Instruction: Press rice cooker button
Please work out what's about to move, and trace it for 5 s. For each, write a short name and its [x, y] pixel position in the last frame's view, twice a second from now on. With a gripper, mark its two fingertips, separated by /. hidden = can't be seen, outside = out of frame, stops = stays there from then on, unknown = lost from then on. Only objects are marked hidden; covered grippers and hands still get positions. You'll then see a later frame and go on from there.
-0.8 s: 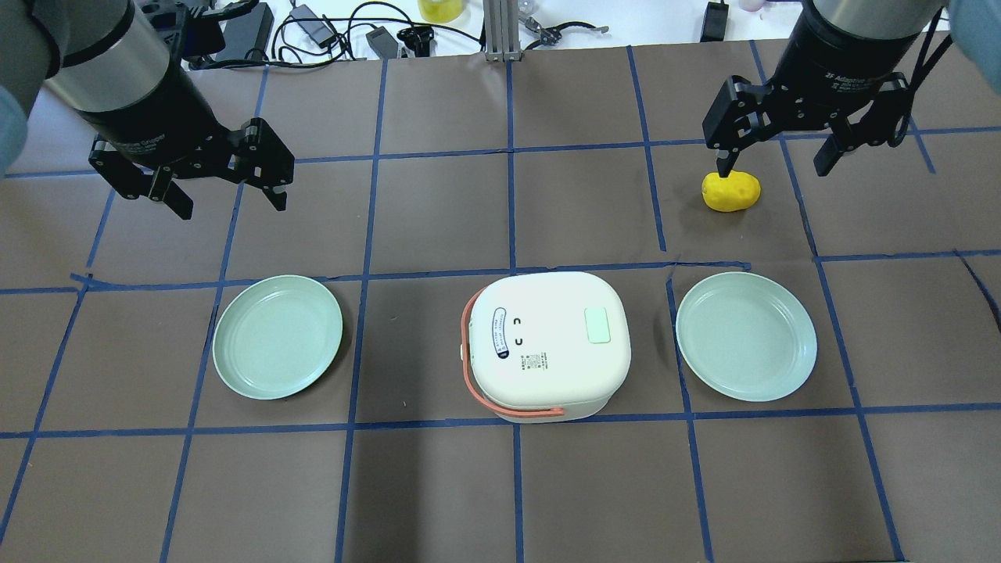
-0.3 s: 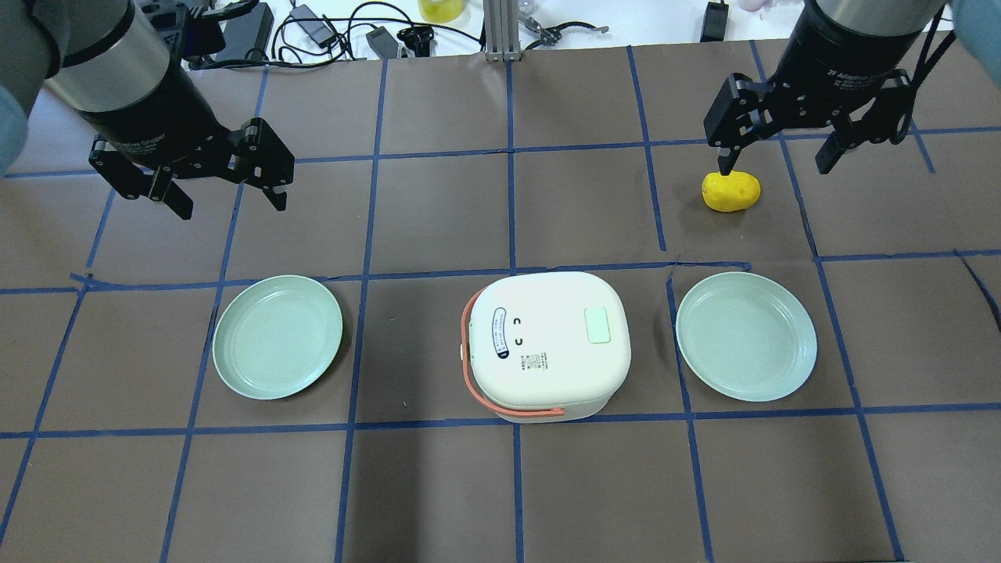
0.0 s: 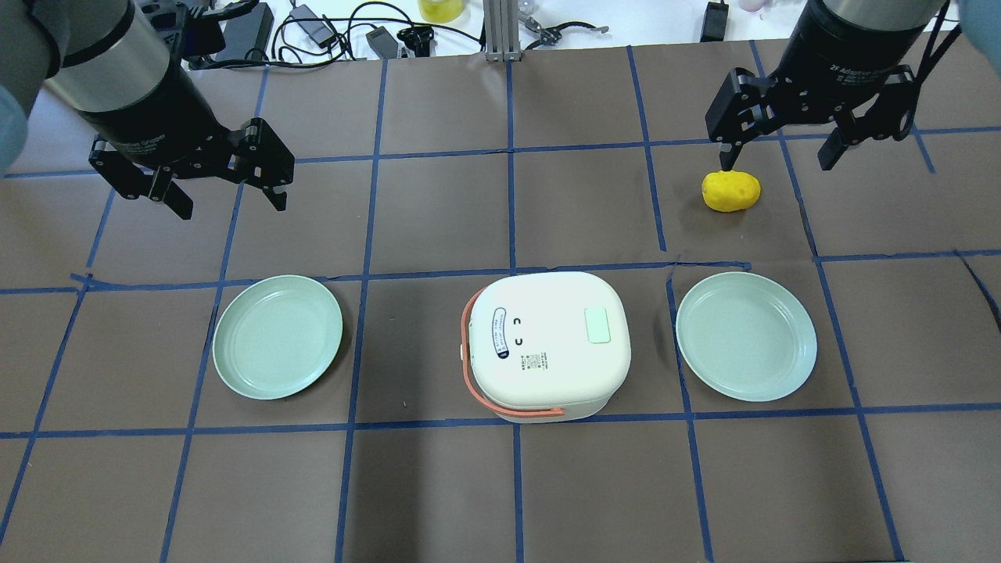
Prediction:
robot's right gripper: [728, 163]/[820, 162] [724, 160]/[815, 160] [727, 161]/[819, 161] [725, 163]/[817, 163] [721, 166]/[803, 166] [692, 199]/[707, 199] [655, 249]/[655, 249] [624, 297]/[624, 297] [615, 312]/[615, 312] [609, 314]/[609, 314] [608, 320]/[608, 320]

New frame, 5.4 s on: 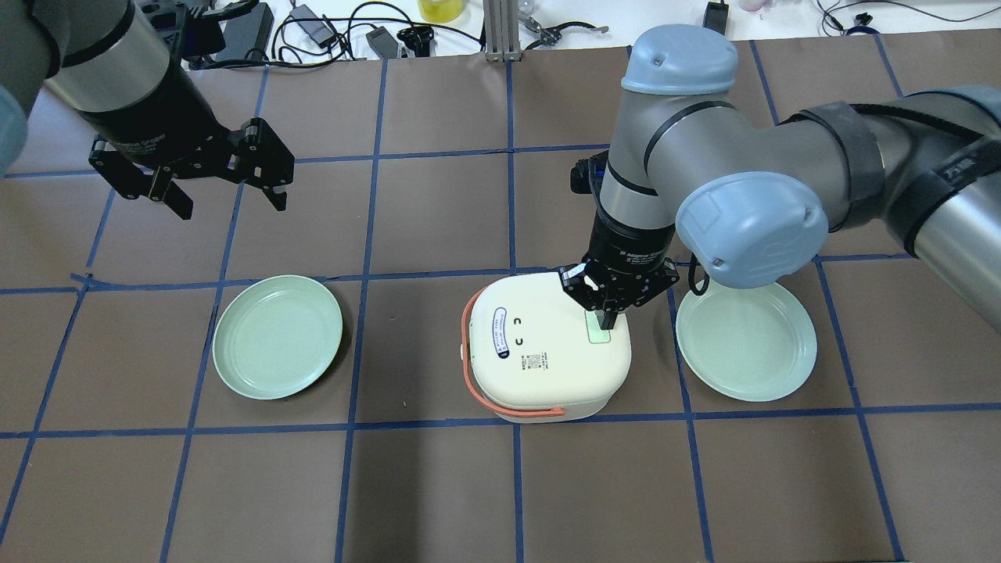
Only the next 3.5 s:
robot's right gripper: [606, 322]/[606, 322] [605, 320]/[605, 320] [599, 286]/[599, 286] [617, 228]/[640, 226] [628, 187]/[717, 181] [682, 151]/[774, 149] [713, 133]/[804, 133] [720, 136]/[811, 137]

